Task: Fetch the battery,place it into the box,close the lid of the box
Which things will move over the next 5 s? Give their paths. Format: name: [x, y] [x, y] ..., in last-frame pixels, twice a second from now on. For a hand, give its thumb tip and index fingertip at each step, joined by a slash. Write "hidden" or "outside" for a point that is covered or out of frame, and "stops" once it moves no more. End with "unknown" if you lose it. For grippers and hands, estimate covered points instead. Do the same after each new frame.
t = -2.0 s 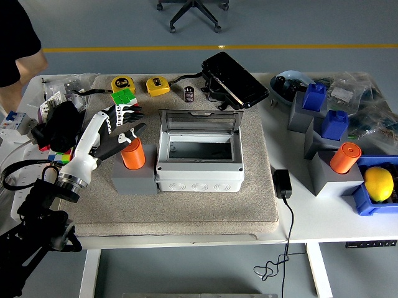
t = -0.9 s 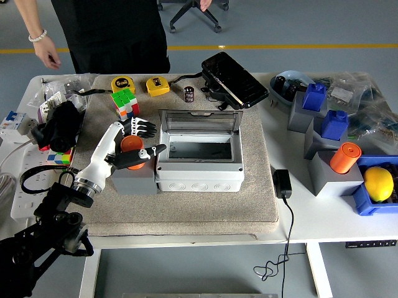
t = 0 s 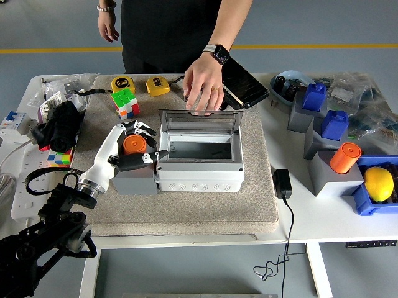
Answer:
orange cylindrical battery: [135, 152] [134, 153] [134, 153] [139, 141] [159, 123] [196, 137] [215, 146] [218, 143] [215, 147] [211, 150] [198, 151]
white and black robot hand: [167, 153]/[156, 134] [167, 151]/[150, 140] [165, 148]/[148, 143] [174, 141]/[156, 135] [195, 135]/[178, 124] [226, 161]/[213, 134] [243, 172]/[235, 139] [253, 168]/[238, 137] [249, 173]/[236, 140] stops
human hand with bracelet on the left: [116, 39]/[118, 36] [105, 57]/[107, 61] [111, 57]/[109, 61] [118, 63]/[116, 67] [116, 61]/[114, 66] stops
human hand with watch on the right: [186, 96]/[188, 109] [195, 103]/[200, 119] [192, 107]/[198, 124] stops

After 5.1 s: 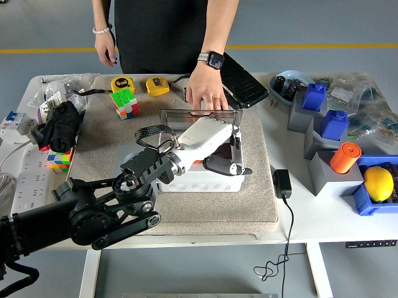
orange cylindrical battery: [195, 151] [193, 150] [193, 150] [193, 150] [192, 150] [192, 151] [186, 153] stops
transparent box lid: [201, 121] [201, 121] [201, 121] [201, 121] [201, 121] [200, 121] [200, 120] [201, 121] [201, 122] [201, 127] [200, 145]
white and black robot hand: [251, 171]/[239, 141] [239, 153]/[226, 122] [196, 146]/[181, 123] [186, 164]/[171, 142] [206, 168]/[193, 145] [245, 154]/[234, 137] [227, 134]/[217, 118] [207, 96]/[197, 79] [217, 127]/[207, 106] [219, 138]/[208, 116] [223, 156]/[213, 135]
human hand with bracelet on the left: [114, 61]/[113, 66] [114, 61]/[113, 66] [116, 62]/[114, 67] [116, 62]/[114, 67] [116, 62]/[114, 67] [115, 63]/[114, 68] [116, 63]/[114, 68] [116, 63]/[114, 68] [116, 61]/[115, 67] [116, 61]/[114, 66] [121, 55]/[119, 60]

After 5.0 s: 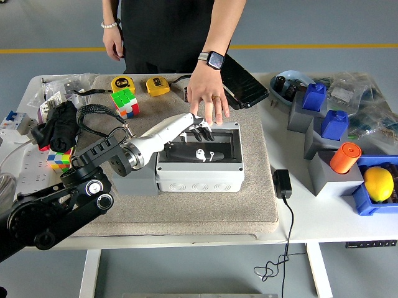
white and black robot hand: [223, 156]/[213, 135] [208, 115]/[200, 101] [144, 74]/[137, 68] [110, 57]/[104, 53] [101, 53]/[96, 49] [99, 57]/[93, 54] [94, 59]/[88, 56] [94, 61]/[88, 58] [91, 61]/[85, 58] [86, 60]/[81, 57] [87, 63]/[81, 60]
human hand with bracelet on the left: [121, 55]/[119, 60] [101, 34]/[102, 38] outside outside outside outside outside outside outside outside outside
human hand with watch on the right: [190, 102]/[192, 120] [178, 91]/[193, 114] outside outside outside outside outside outside outside outside outside

